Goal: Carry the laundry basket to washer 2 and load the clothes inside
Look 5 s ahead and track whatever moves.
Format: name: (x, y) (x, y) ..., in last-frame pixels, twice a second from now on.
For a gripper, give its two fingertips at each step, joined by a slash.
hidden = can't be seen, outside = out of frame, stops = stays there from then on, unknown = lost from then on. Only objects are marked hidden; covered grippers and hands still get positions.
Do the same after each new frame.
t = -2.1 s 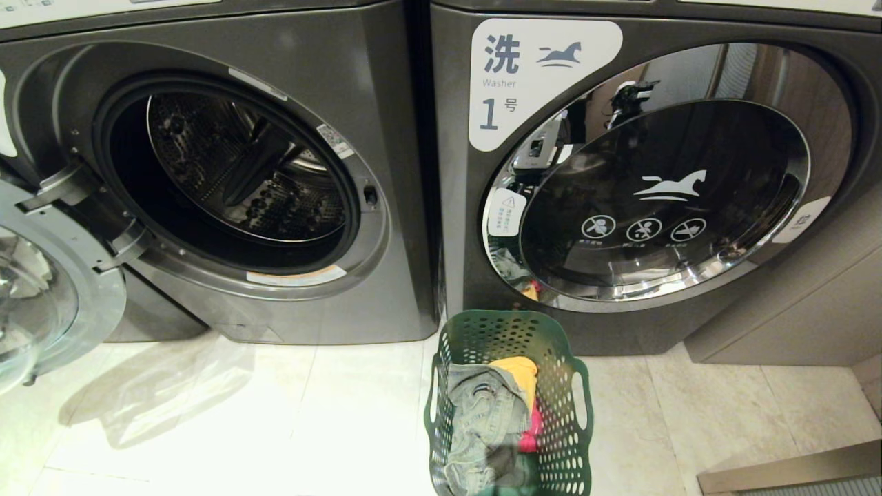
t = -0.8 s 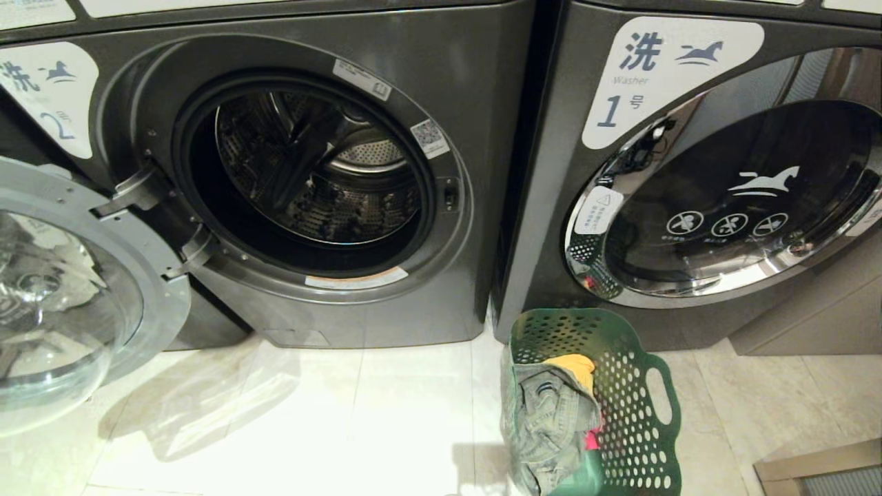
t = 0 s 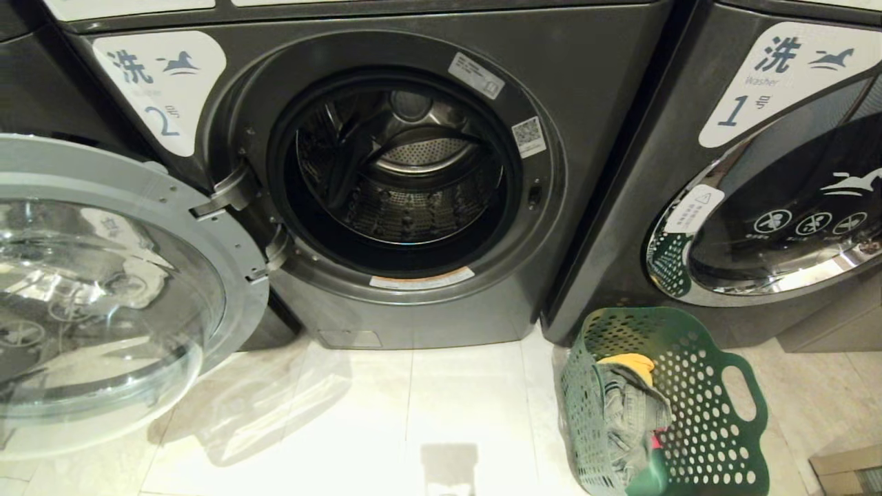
green laundry basket: (661, 406) (700, 404) (717, 404) (717, 404) (717, 404) (717, 404) (718, 401) (728, 392) (740, 383) stops
grey denim garment: (624, 420) (670, 419) (688, 416) (688, 416) (688, 416) (688, 416) (689, 412) (697, 399) (708, 382) (714, 376) (714, 376)
yellow garment: (627, 372) (665, 369) (681, 368) (681, 368) (681, 368) (681, 368) (682, 365) (690, 350) (700, 334) (704, 327) (704, 327)
red garment: (649, 430) (691, 431) (704, 428) (704, 428) (704, 428) (704, 428) (705, 426) hidden hidden hidden hidden

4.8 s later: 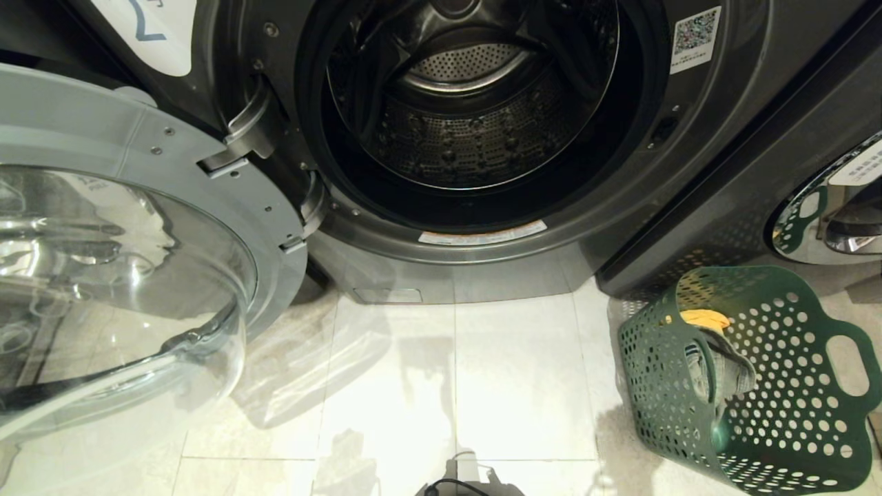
robot's right gripper: outside outside outside (834, 425)/(867, 449) (760, 377)/(796, 402) (710, 368)/(752, 387) (699, 358)/(746, 369) (693, 358)/(737, 369) (685, 369)/(726, 380) (685, 378)/(706, 385) (686, 379)/(704, 385)

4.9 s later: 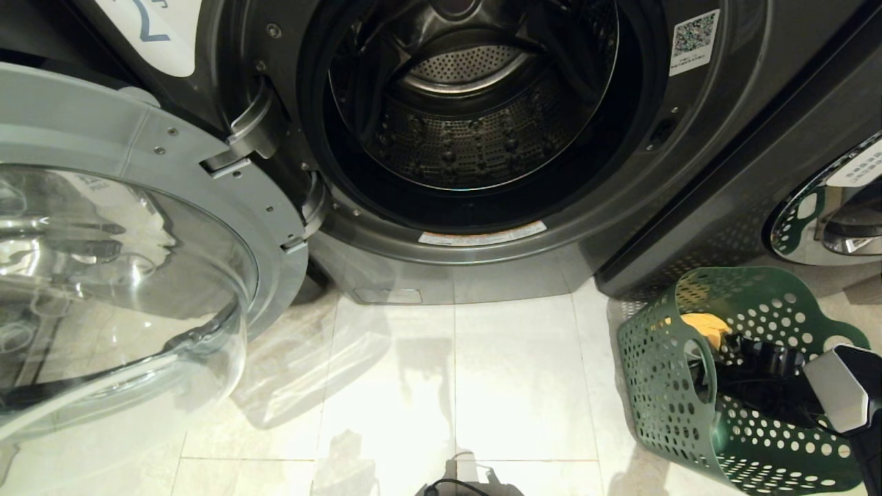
grey denim garment: (712, 382) (715, 383) (719, 375) (730, 365) (766, 351) (803, 351) (794, 342) (766, 338) (765, 320) (696, 271) (587, 178)
yellow garment: (703, 332) (704, 338) (711, 328) (730, 309) (775, 273) (812, 244) (690, 273) (645, 304) (658, 306) hidden (666, 302)
red garment: hidden (729, 398) (746, 389) (767, 376) (766, 361) (744, 348) (691, 347) (680, 362) (698, 355) (692, 357) (706, 345)
robot's right gripper: (686, 379)/(704, 385) (696, 379)/(708, 383) (718, 354)/(729, 358) (748, 337)/(760, 342) (823, 306)/(840, 310) outside outside outside outside (781, 224)/(794, 219) (610, 108)/(622, 107)

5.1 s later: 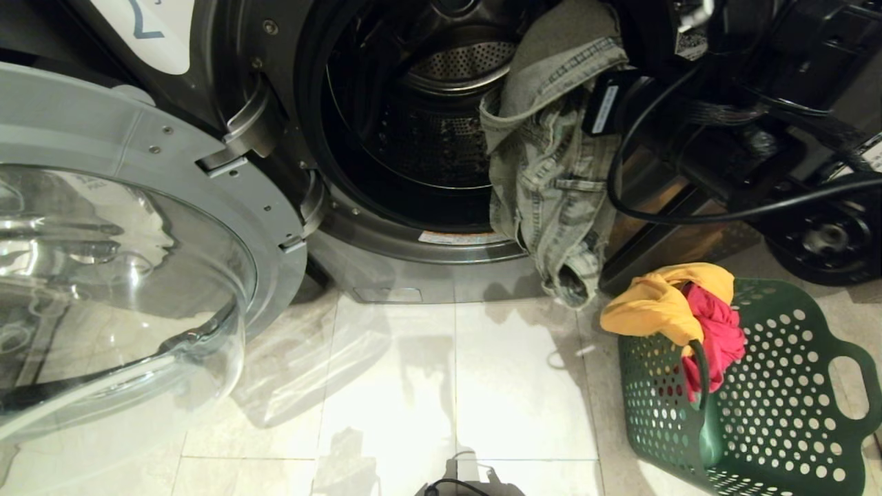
grey denim garment: (557, 152) (509, 142) (475, 149) (481, 160) (486, 170) stops
robot's right gripper: (586, 68)/(599, 68) (516, 69)/(527, 69) (476, 81)/(488, 77) (476, 84)/(507, 75) (486, 123)/(536, 113) (475, 138)/(531, 131) (453, 166)/(517, 148) (462, 234)/(525, 207) (445, 252)/(501, 226) (466, 280)/(517, 253) (483, 250)/(537, 230)

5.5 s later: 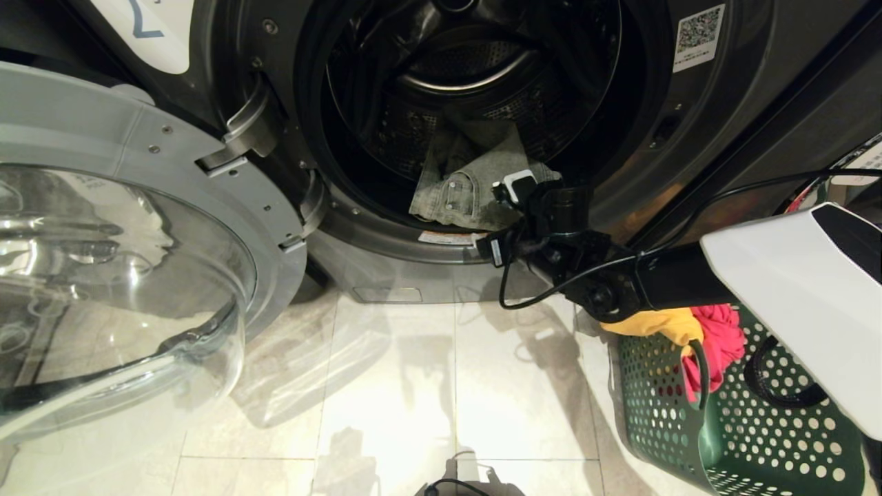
grey denim garment: (482, 175) (478, 156) (484, 146) stops
robot's right gripper: (475, 232)/(529, 215) (460, 180)/(517, 170) (458, 121)/(526, 116) (445, 115)/(520, 111) (511, 244)/(581, 231) (709, 322)/(798, 327) (739, 358)/(822, 377) (708, 317)/(772, 342) (694, 307)/(747, 331) (687, 306)/(737, 330) (682, 306)/(730, 331)

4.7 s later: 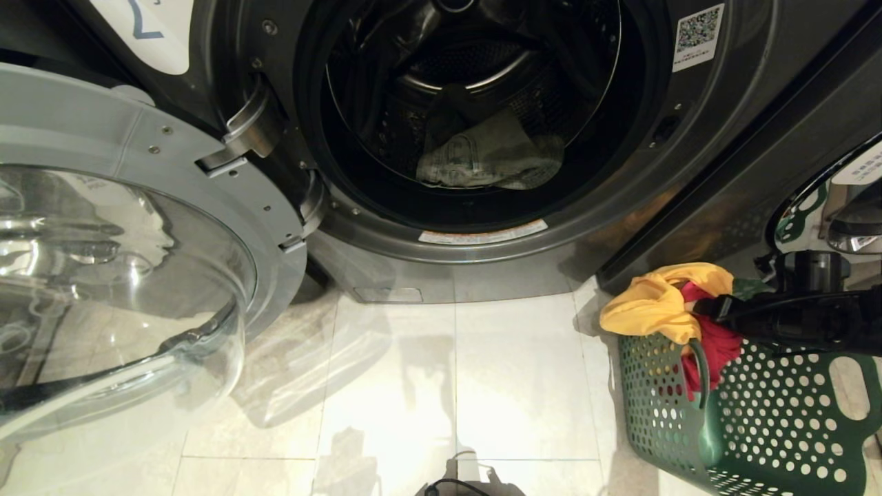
robot's right gripper: (684, 306)/(733, 330) (683, 301)/(729, 327) (682, 302)/(728, 328) (681, 306)/(727, 332) (680, 318)/(729, 340) (680, 322)/(730, 341) (679, 324)/(729, 343) (687, 327)/(720, 340) (697, 335)/(711, 340) (712, 324)/(726, 328) (747, 281)/(763, 281)

